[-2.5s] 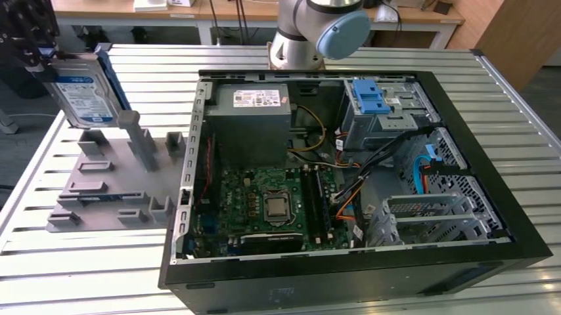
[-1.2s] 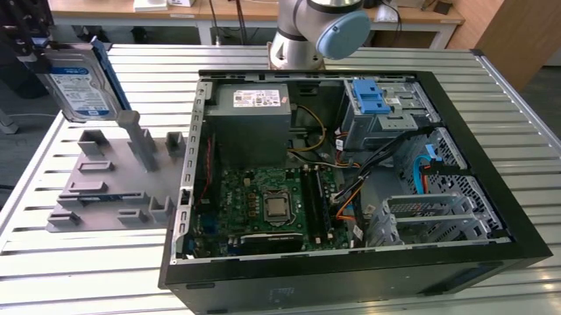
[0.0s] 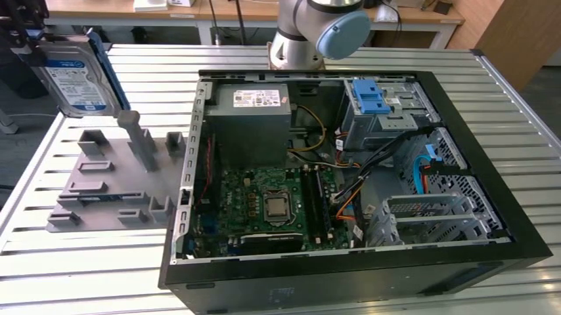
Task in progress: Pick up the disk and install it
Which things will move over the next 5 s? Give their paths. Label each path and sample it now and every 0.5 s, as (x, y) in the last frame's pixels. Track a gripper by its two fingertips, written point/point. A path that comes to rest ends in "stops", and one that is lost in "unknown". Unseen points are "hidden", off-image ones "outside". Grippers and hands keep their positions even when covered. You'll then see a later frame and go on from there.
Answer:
hard drive in blue caddy: (80, 76) (79, 74) (78, 72) (76, 70) (75, 67) (74, 64) (73, 61) (71, 58) (70, 56) stops
gripper: (48, 55)/(40, 66) (47, 53)/(38, 63) (45, 50)/(36, 61) (44, 48)/(35, 58) (42, 45)/(33, 56) (40, 43)/(31, 53) (38, 40)/(29, 50) (36, 37)/(27, 47) (35, 34)/(25, 44) (32, 30)/(23, 40) (32, 30)/(22, 39)

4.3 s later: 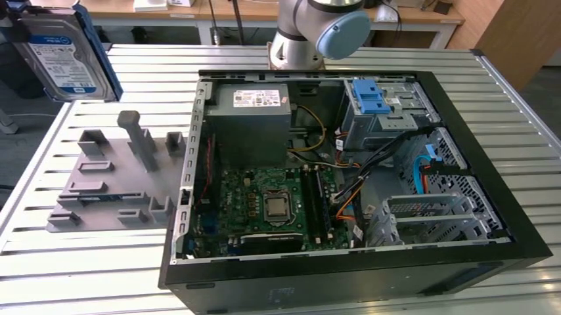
hard drive in blue caddy: (69, 54) (69, 53) (68, 50) (66, 47) (64, 44) (62, 41) (59, 36) (55, 29) (52, 22) (48, 16) (46, 12)
gripper: (33, 32)/(23, 42) (32, 30)/(22, 40) (32, 29)/(22, 39) (31, 29)/(22, 39) (29, 25)/(19, 35) (25, 19)/(15, 29) (21, 13)/(11, 23) (16, 5)/(5, 14) outside outside outside

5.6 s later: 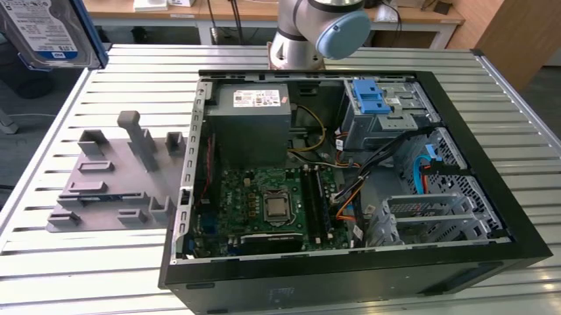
hard drive in blue caddy: (46, 10) (44, 13) (43, 14) (44, 15) (45, 16) (48, 16) (49, 16) (50, 17) (49, 18) (48, 21) (47, 23)

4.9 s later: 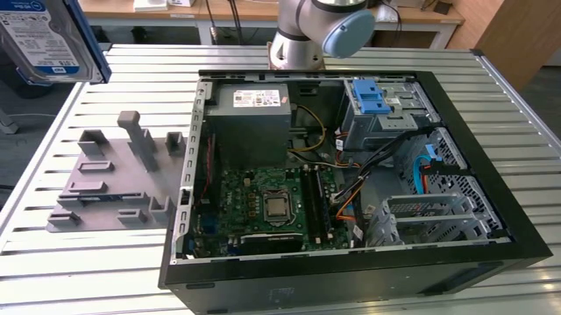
hard drive in blue caddy: (46, 23) (50, 25) (54, 27) (58, 29) (62, 31) (67, 33) (74, 34) (80, 36) (86, 38) (93, 40) (99, 41)
gripper: outside outside (4, 1)/outside (10, 3)/outside (16, 5)/(4, 16) (23, 7)/(11, 18) (30, 8)/(18, 20) (37, 10)/(26, 22) (44, 12)/(33, 23) (51, 13)/(40, 25) (58, 15)/(47, 27)

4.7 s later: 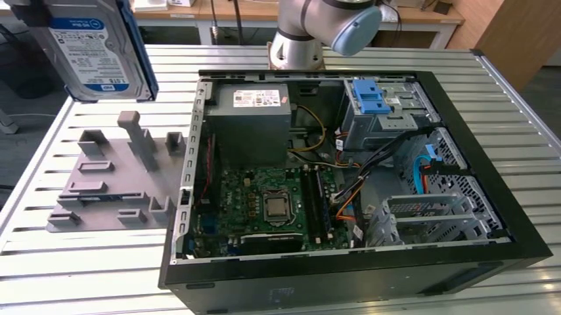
hard drive in blue caddy: (96, 40) (102, 42) (108, 43) (114, 44) (120, 45) (126, 46) (132, 46) (138, 47) (144, 48) (151, 48) (157, 48)
gripper: (54, 14)/(43, 26) (61, 15)/(50, 27) (68, 16)/(57, 29) (75, 18)/(65, 30) (82, 19)/(73, 31) (89, 20)/(80, 32) (96, 20)/(87, 33) (100, 21)/(92, 33) (107, 21)/(99, 34) (113, 21)/(106, 34) (120, 21)/(113, 34)

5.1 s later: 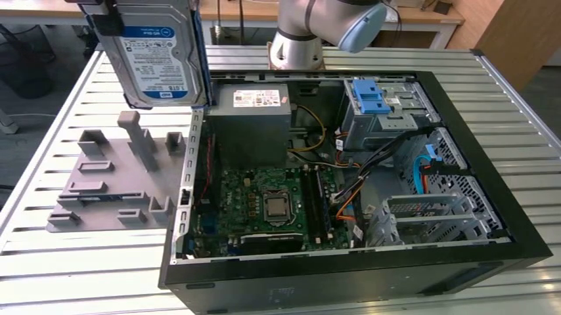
hard drive in blue caddy: (159, 48) (164, 49) (170, 49) (176, 50) (184, 51) (192, 51) (199, 53) (207, 55) (215, 56) (224, 58) (235, 60)
gripper: (121, 21)/(114, 34) (128, 22)/(121, 34) (135, 22)/(129, 35) (143, 23)/(137, 35) (150, 23)/(144, 36) (158, 24)/(153, 36) (167, 25)/(162, 38) (175, 27)/(171, 40) (184, 29)/(180, 42) (192, 31)/(189, 44) (202, 33)/(199, 46)

